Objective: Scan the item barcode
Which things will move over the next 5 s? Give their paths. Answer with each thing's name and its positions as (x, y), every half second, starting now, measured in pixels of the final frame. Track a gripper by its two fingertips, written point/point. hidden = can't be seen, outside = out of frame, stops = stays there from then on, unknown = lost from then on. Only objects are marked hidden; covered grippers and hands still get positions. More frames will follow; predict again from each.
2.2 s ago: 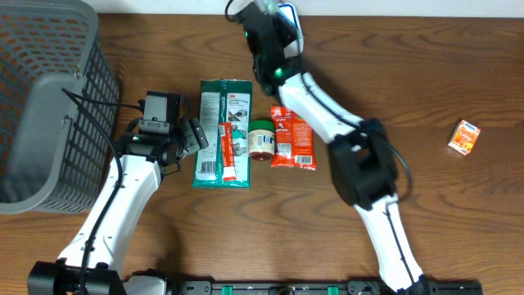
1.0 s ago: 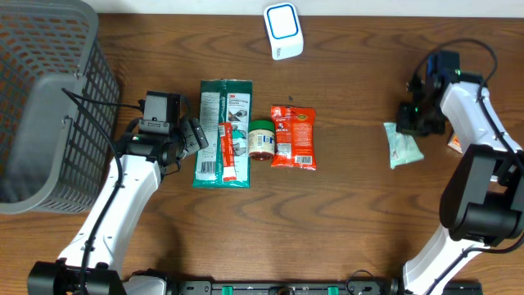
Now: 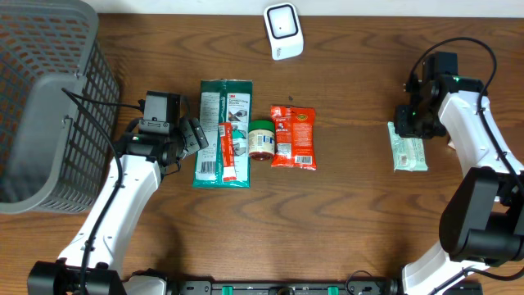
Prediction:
pale green wipes packet: (407, 147) (407, 147) (407, 147) (407, 147) (418, 147) (428, 147) (437, 146) (443, 146) hidden (443, 146) (443, 146)
robot's right gripper: (402, 132)/(409, 132) (395, 147)/(413, 149) (387, 140)/(410, 144) (388, 146)/(389, 146) (401, 147)/(403, 148) (419, 151)/(425, 152) (416, 143)/(428, 146) (411, 140)/(424, 145) (341, 122)/(358, 125) (290, 130)/(314, 125) (289, 131)/(314, 127)

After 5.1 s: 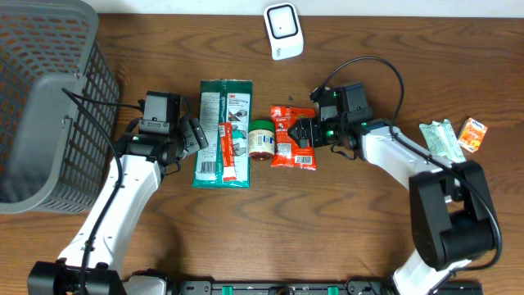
red snack bag: (293, 137) (293, 137) (293, 137) (293, 137) (294, 136) (311, 133) (334, 131) (344, 132) stops
robot's right gripper: (289, 132)/(313, 128) (301, 132)/(308, 132) (325, 124)/(342, 126) (297, 129)/(315, 126) (295, 133)/(311, 131) (313, 131)/(313, 131) (358, 130)/(358, 131) (358, 122)/(365, 124) (329, 138)/(335, 138) (324, 145)/(331, 145) (356, 130)/(366, 130)

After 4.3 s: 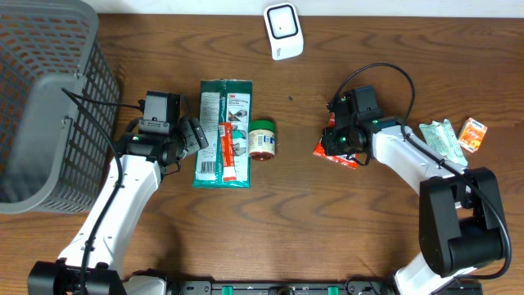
robot's left gripper: (166, 143)/(198, 131) (166, 143)/(198, 131) (166, 143)/(198, 131) (209, 125)/(212, 124) (268, 94)/(270, 94) (326, 112)/(329, 113) (329, 123)/(332, 124) (329, 129)/(332, 129) (334, 126)/(336, 127) (335, 136)/(337, 136) (329, 135)/(331, 136)
robot's right gripper: (323, 143)/(328, 143) (349, 129)/(358, 129) (358, 131)/(371, 132) (354, 132)/(378, 134) (365, 131)/(392, 137) (357, 135)/(380, 139) (350, 134)/(370, 137) (356, 132)/(375, 136) (352, 132)/(370, 136) (351, 132)/(369, 136) (348, 132)/(364, 135)

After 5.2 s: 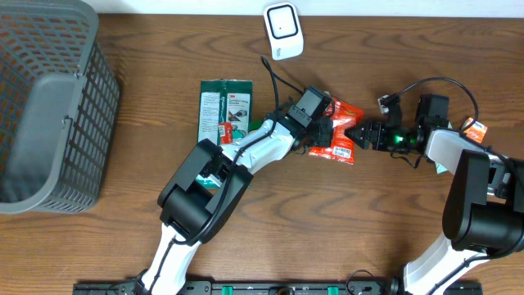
red snack bag: (337, 129) (332, 129) (334, 129) (335, 129) (334, 128) (332, 128) (332, 127) (330, 127) (330, 126) (330, 127) (331, 143)
robot's left gripper: (325, 134)/(327, 135) (318, 129)/(320, 129) (316, 124)/(318, 124) (321, 127)/(323, 127) (320, 134)/(322, 134) (317, 137)/(319, 138) (317, 138)/(319, 138) (317, 138)/(319, 138) (317, 138)/(319, 138) (315, 139)/(319, 140) (306, 142)/(311, 143)
robot's right gripper: (347, 132)/(361, 135) (346, 133)/(360, 135) (346, 132)/(360, 134) (346, 132)/(360, 134) (345, 131)/(359, 134) (338, 129)/(347, 131) (337, 127)/(345, 128) (326, 124)/(335, 124) (330, 124)/(337, 124) (336, 127)/(339, 128) (336, 147)/(344, 151)

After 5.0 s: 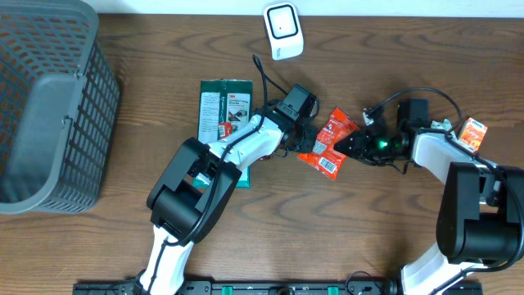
red snack bag: (331, 143) (332, 140) (333, 139) (334, 126) (335, 107) (318, 34) hidden hidden (272, 7) (268, 11) (268, 12)
robot's left gripper: (306, 142)/(311, 143) (308, 144)/(312, 145) (308, 144)/(312, 145) (279, 102)/(289, 104) (140, 101)/(175, 90) (122, 106)/(157, 91) stops
robot's right gripper: (336, 147)/(344, 151) (336, 138)/(346, 141) (338, 140)/(338, 140) (346, 124)/(346, 124) (334, 103)/(334, 103) (321, 29)/(321, 29) outside outside (269, 4)/(269, 4) (265, 22)/(265, 22) (264, 23)/(264, 23)

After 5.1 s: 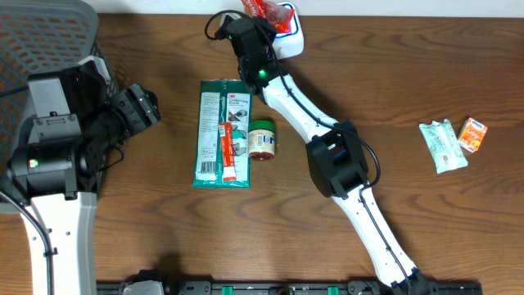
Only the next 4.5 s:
red snack bag: (268, 12) (278, 14) hidden (412, 94) (397, 127) (402, 136) stops
robot's right gripper: (264, 22)/(264, 22) (273, 16)/(273, 16) (331, 18)/(331, 18) (415, 79)/(415, 79) (401, 127)/(401, 127) (404, 136)/(425, 136) (411, 120)/(416, 121) (413, 135)/(419, 136) (383, 120)/(394, 122) (369, 135)/(382, 136)

